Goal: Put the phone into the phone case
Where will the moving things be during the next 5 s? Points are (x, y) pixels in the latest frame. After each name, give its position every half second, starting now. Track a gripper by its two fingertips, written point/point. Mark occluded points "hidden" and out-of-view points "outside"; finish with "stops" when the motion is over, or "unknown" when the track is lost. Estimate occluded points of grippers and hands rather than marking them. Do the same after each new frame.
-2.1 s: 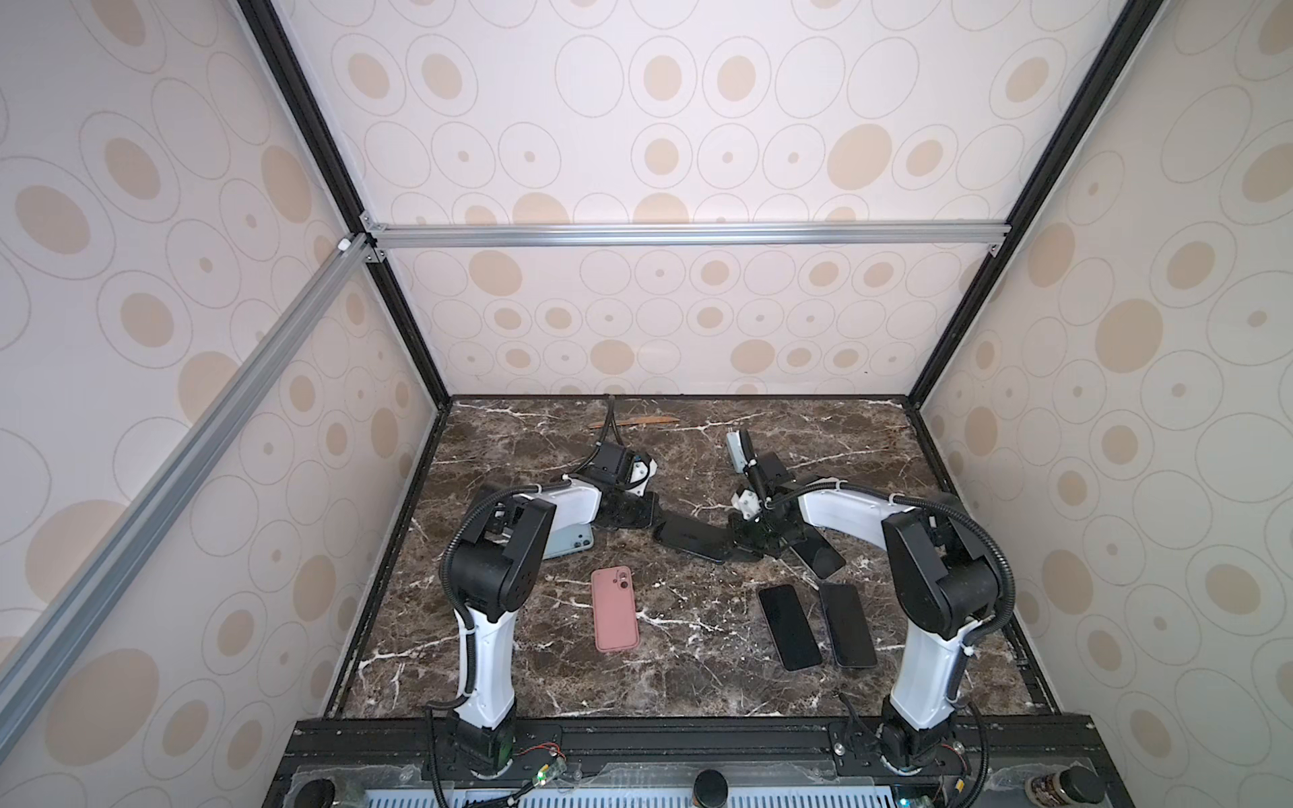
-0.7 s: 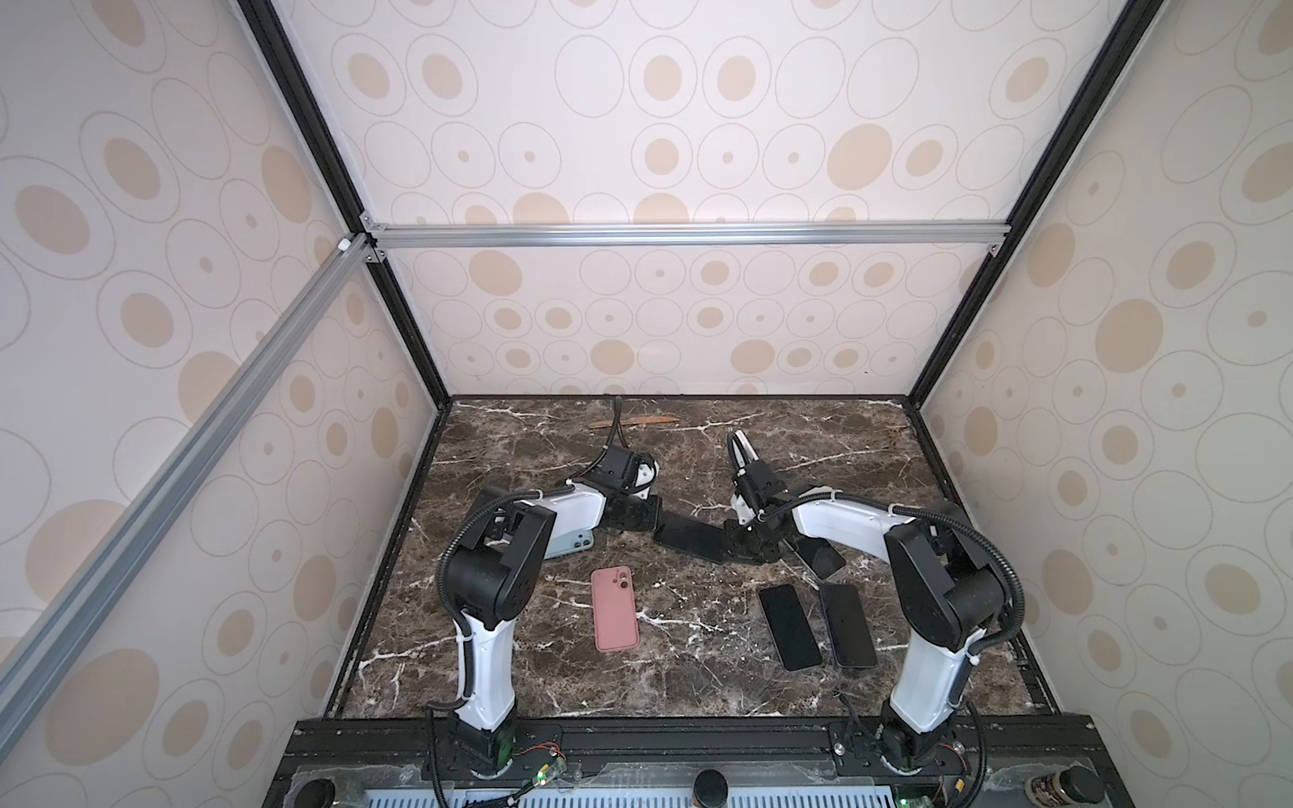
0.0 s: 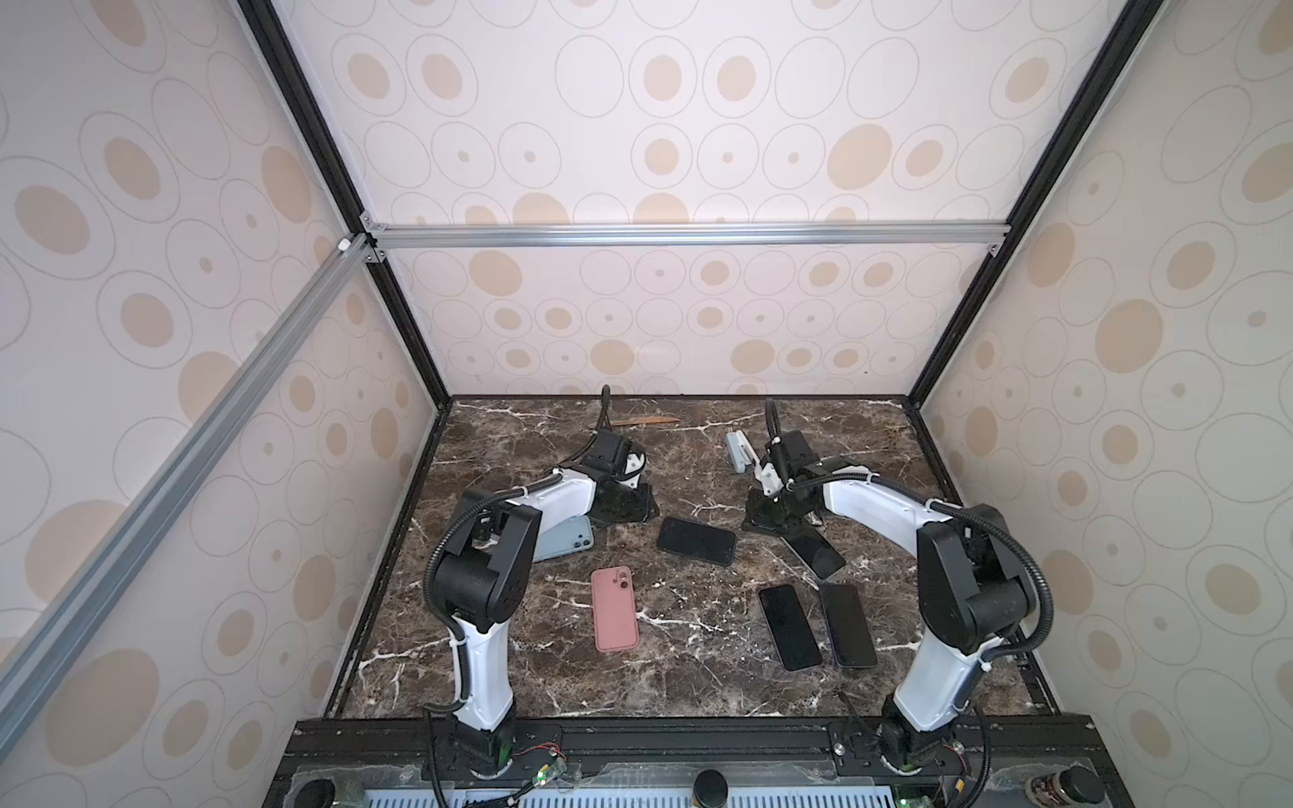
phone in black case: (697, 539) (697, 539) (697, 539) (697, 539) (697, 539) (697, 539) (697, 539) (697, 539) (697, 539) (699, 534) (723, 497)
robot's left gripper: (649, 512)/(660, 510) (658, 517)/(667, 516) (665, 526)/(673, 525) (665, 527)/(673, 526) (665, 527)/(672, 526) (663, 519)/(673, 519) (627, 459)/(646, 459) (586, 432)/(612, 434) (575, 428)/(602, 430) (564, 428)/(592, 429) (563, 428)/(592, 429)
robot's right gripper: (743, 527)/(750, 528) (735, 533)/(740, 535) (733, 538)/(737, 539) (735, 542)/(736, 543) (732, 544)/(734, 544) (722, 542)/(731, 541) (690, 538)/(721, 511) (693, 562)/(713, 527) (694, 560)/(710, 529) (693, 551)/(711, 527) (714, 505)/(741, 492)

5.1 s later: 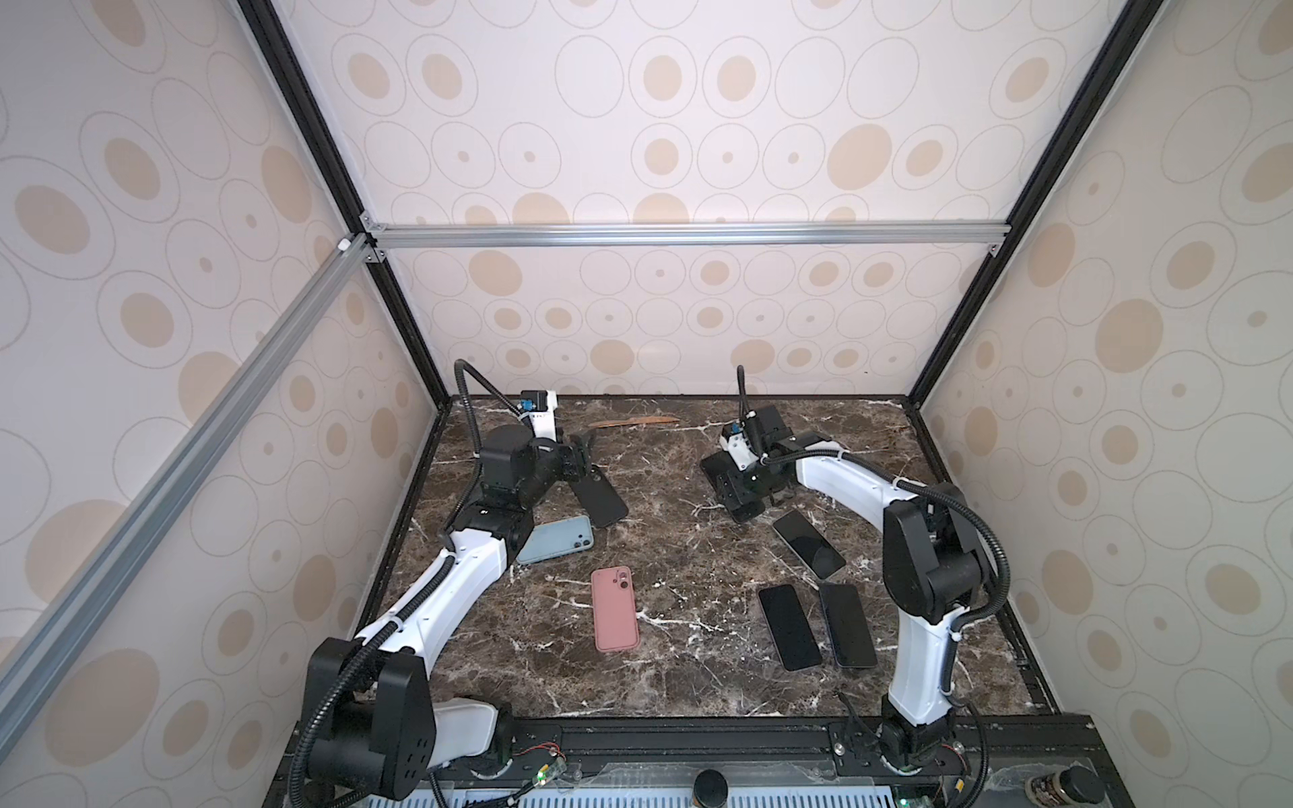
phone in black case: (731, 485) (789, 475) (838, 467) stops
silver-edged black phone: (808, 543) (808, 543) (808, 543) (808, 543) (808, 543) (808, 543) (808, 543) (808, 544) (810, 545) (790, 527) (738, 517)
robot's left gripper: (564, 428)/(593, 429) (593, 438)/(619, 440) (610, 449)/(634, 453) (606, 452)/(631, 455) (640, 462)/(664, 471) (666, 483)/(688, 495) (668, 485)/(690, 497) (668, 483)/(690, 495) (666, 481)/(689, 493) (664, 476)/(687, 488) (671, 466)/(690, 471)
robot's right gripper: (721, 496)/(749, 485) (800, 456)/(832, 459) (823, 468)/(853, 473) (818, 464)/(859, 470) (814, 468)/(858, 473) (789, 547)/(832, 547) (791, 553)/(835, 548) (793, 554)/(835, 547) (795, 553)/(826, 548) (783, 536)/(814, 529) (720, 531)/(744, 511)

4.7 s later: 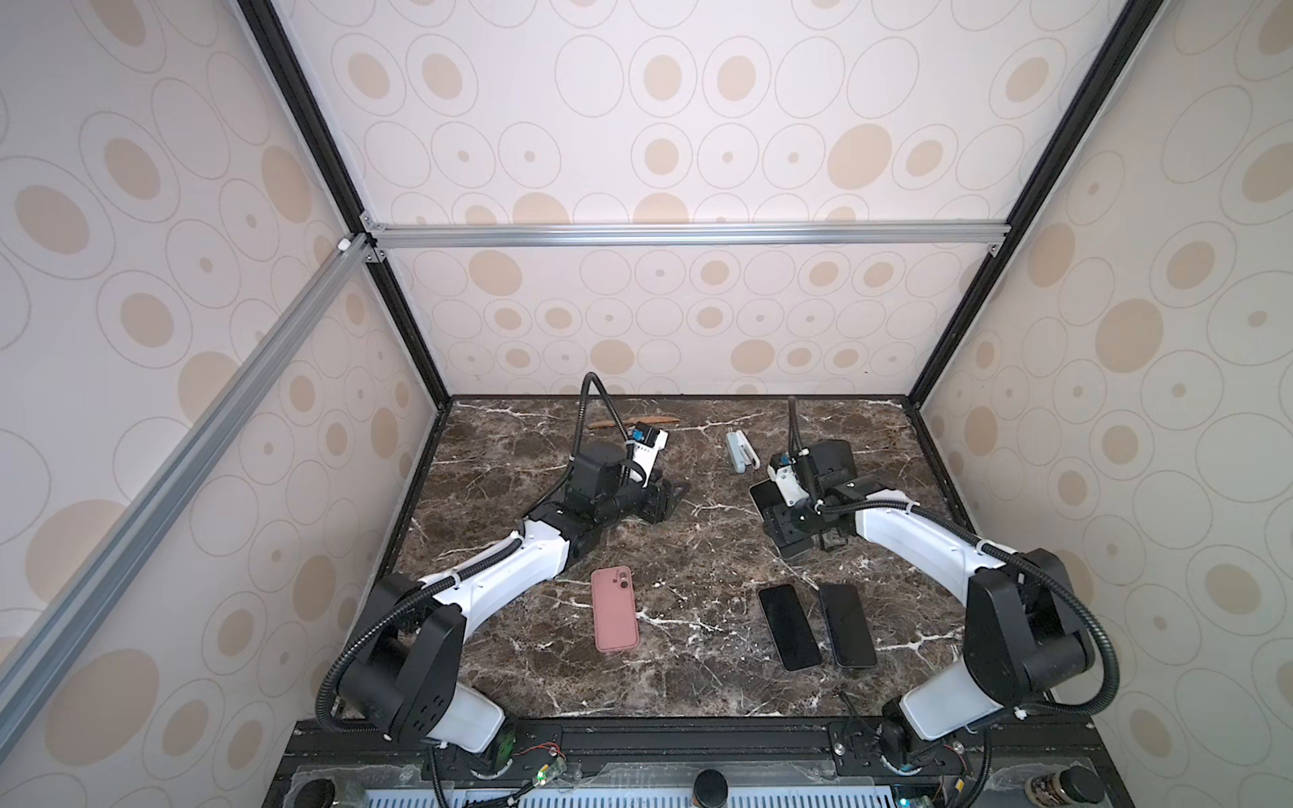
silver-edged black phone: (780, 517) (717, 517) (713, 514) (708, 506) (701, 464) (702, 428) (707, 394) (707, 398) (735, 418) (738, 439) (742, 459)
robot's left gripper: (665, 473)/(689, 484) (677, 474)/(693, 477) (688, 484)/(694, 485) (692, 489)/(694, 489) (683, 468)/(685, 468) (665, 392)/(666, 393) (674, 389)/(674, 389) (669, 386)/(672, 390) (615, 484)/(636, 481) (619, 627)/(642, 622) (664, 616)/(685, 608)
robot's right gripper: (768, 528)/(797, 516) (708, 530)/(731, 507) (703, 528)/(725, 501) (702, 526)/(724, 497) (693, 490)/(731, 454) (762, 400)/(780, 391) (742, 392)/(741, 385) (736, 394)/(736, 393) (756, 414)/(757, 414) (755, 444)/(756, 444) (760, 452)/(762, 452)

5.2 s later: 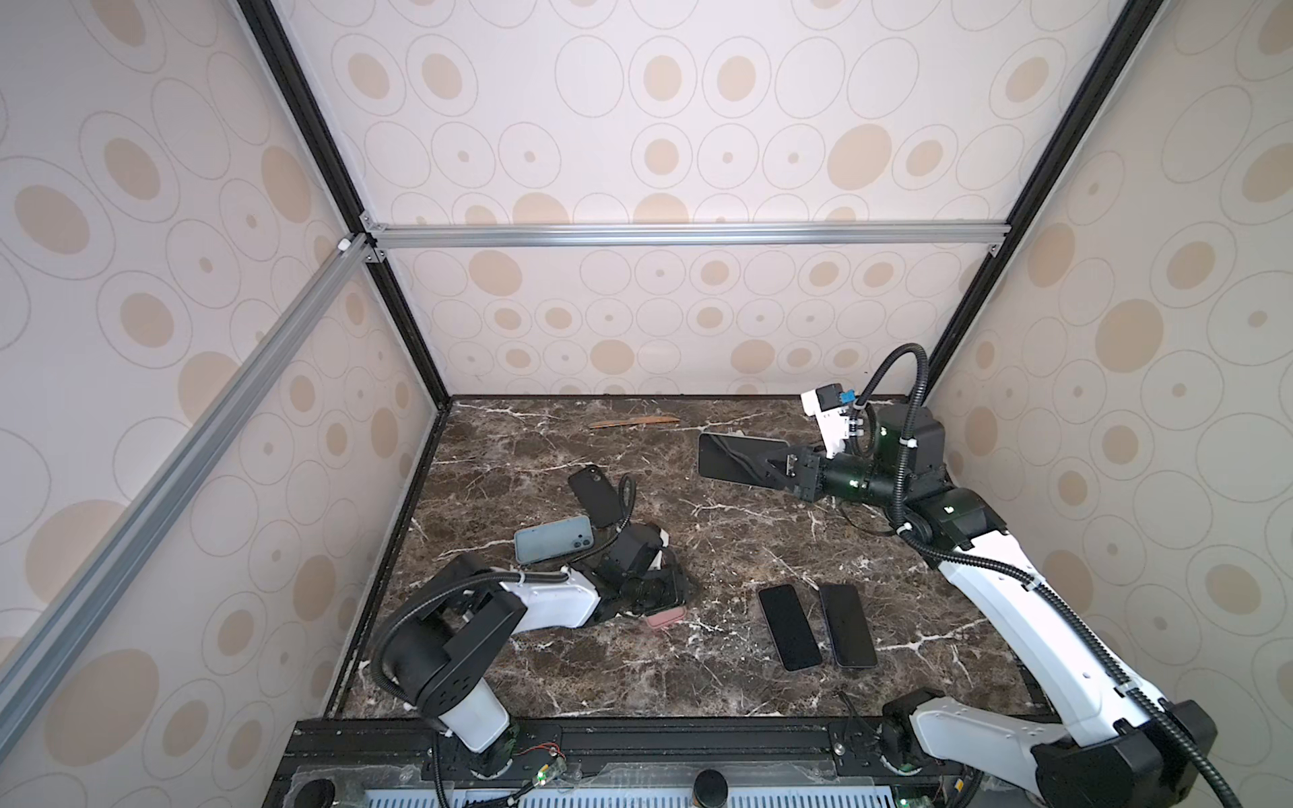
silver-edged black phone: (743, 461) (758, 464) (769, 487) (765, 532) (742, 536) (733, 542) (727, 546) (720, 550) stops
pink phone case: (655, 592) (690, 560) (698, 547) (698, 548) (708, 550) (715, 556) stops
robot's left gripper: (682, 598)/(703, 589) (721, 543)/(739, 530) (677, 499)/(697, 489) (660, 525)/(680, 518) (678, 555)/(698, 550) (671, 560)/(691, 554) (679, 552)/(696, 545) (678, 555)/(693, 546) stops
robot's right gripper: (762, 454)/(763, 454) (774, 457)/(775, 457) (788, 466)/(789, 466) (769, 530)/(770, 531) (747, 531)/(749, 532) (737, 536)/(739, 536) (725, 538)/(726, 539) (725, 546)/(726, 547) (731, 549)/(738, 554) (742, 539)/(760, 546) (750, 552)/(762, 556)

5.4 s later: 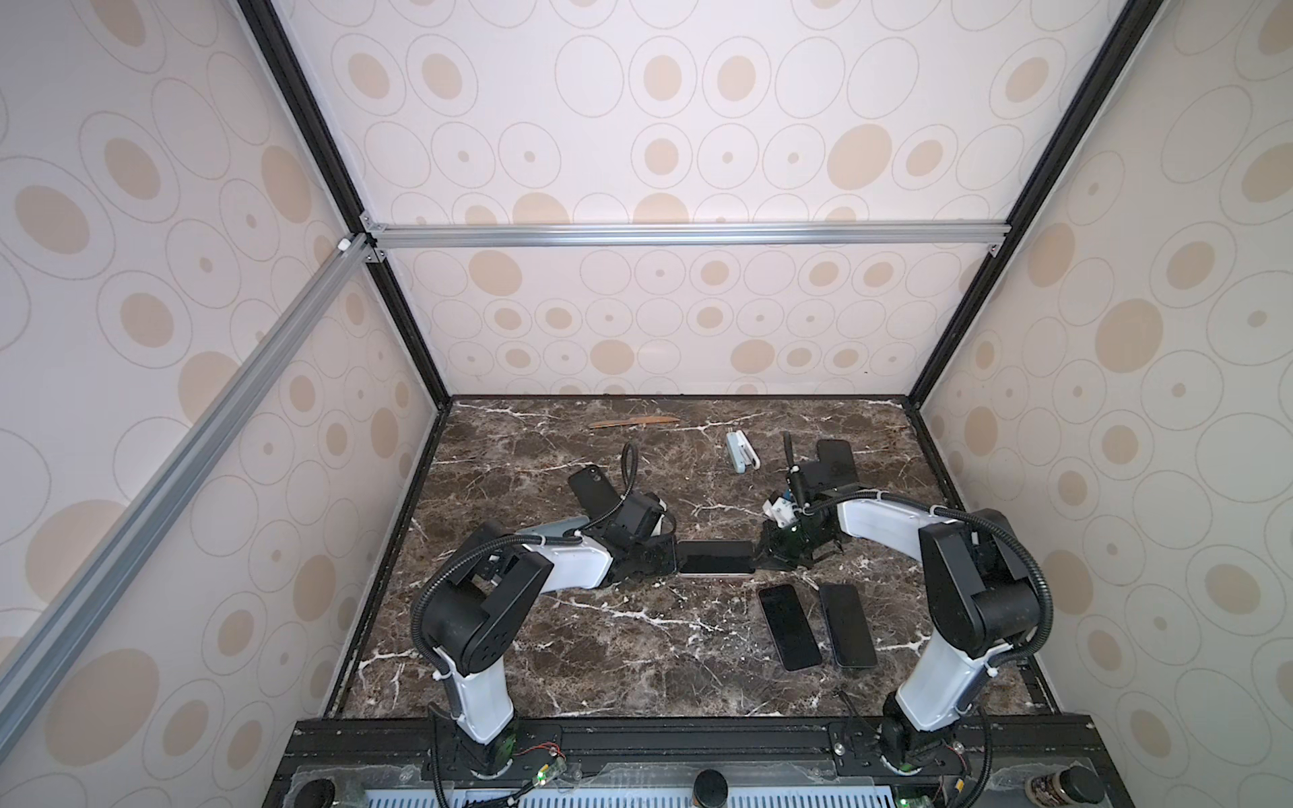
robot's left gripper: (679, 561)/(688, 559) (678, 560)/(684, 559) (674, 563)/(679, 561) (672, 565)/(678, 563) (669, 566)/(675, 564) (665, 568)/(670, 566) (664, 569)/(669, 567) (664, 569)/(669, 567) (663, 568)/(668, 566) (644, 558)/(651, 555) (602, 455)/(620, 457)
robot's right gripper: (750, 564)/(755, 565) (751, 565)/(752, 565) (748, 566)/(750, 567) (746, 571)/(748, 572) (743, 572)/(744, 572) (738, 572)/(739, 572) (736, 573)/(738, 573) (737, 574)/(738, 574) (737, 574)/(737, 574) (724, 577)/(735, 574) (700, 537)/(721, 520)

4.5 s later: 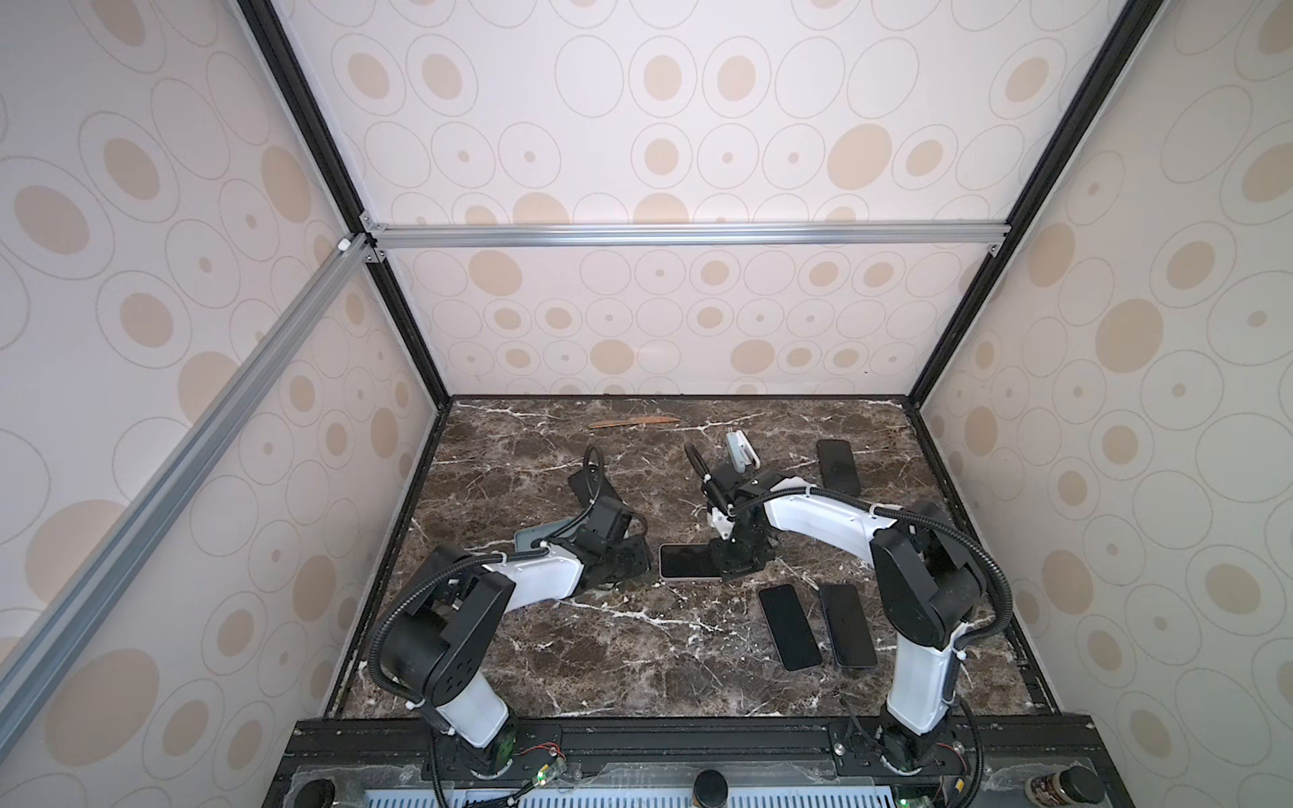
silver-edged black phone: (699, 562) (699, 562) (699, 562) (699, 562) (699, 562) (699, 562) (699, 562) (699, 562) (723, 548) (764, 527) (796, 509)
pink phone case: (699, 562) (699, 562) (699, 562) (699, 562) (699, 562) (699, 562) (699, 562) (699, 562) (723, 549) (764, 528) (796, 511)
robot's left gripper: (644, 558)/(651, 555) (602, 455)/(620, 457) (557, 454)/(602, 471) (562, 452)/(613, 475) stops
robot's right gripper: (724, 577)/(735, 574) (700, 537)/(721, 520) (695, 548)/(708, 521) (693, 560)/(703, 517) (695, 565)/(703, 523) (700, 577)/(704, 536) (701, 581)/(705, 542) (703, 580)/(706, 541) (704, 575)/(711, 542) (745, 545)/(767, 524) (786, 512)/(817, 508)

